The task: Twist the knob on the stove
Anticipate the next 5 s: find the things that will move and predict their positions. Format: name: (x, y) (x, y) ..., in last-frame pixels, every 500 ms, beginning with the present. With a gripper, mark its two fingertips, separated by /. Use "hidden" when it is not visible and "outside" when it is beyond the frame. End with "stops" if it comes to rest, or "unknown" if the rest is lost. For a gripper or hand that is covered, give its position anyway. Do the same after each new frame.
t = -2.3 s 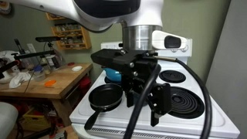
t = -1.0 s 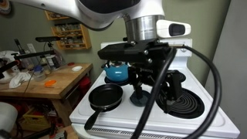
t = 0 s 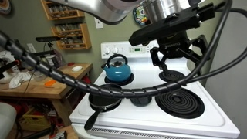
gripper: (199, 75)/(169, 76) (199, 75)/(169, 76) (182, 57)/(159, 61) (164, 51)/(147, 53) (165, 51)/(148, 53) (162, 49)/(147, 51) (158, 47)/(144, 49) (158, 48)/(145, 49) (158, 47)/(145, 48) (157, 47)/(145, 48) (155, 49)/(147, 49)

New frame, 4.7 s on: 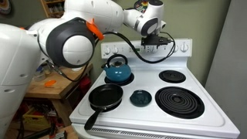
gripper: (157, 48)/(145, 49) (155, 49)/(149, 49) (158, 48)/(149, 49) (155, 48)/(152, 48) stops

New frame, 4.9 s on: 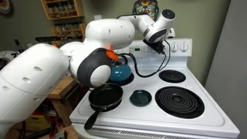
gripper: (155, 50)/(154, 48) (155, 50)/(154, 48) (155, 50)/(154, 48) (155, 49)/(151, 45) (158, 48)/(149, 43) (156, 44)/(147, 41) (155, 40)/(146, 39) (153, 37)/(144, 37) (147, 35)/(139, 35) (142, 38)/(136, 38) (139, 39)/(133, 39)

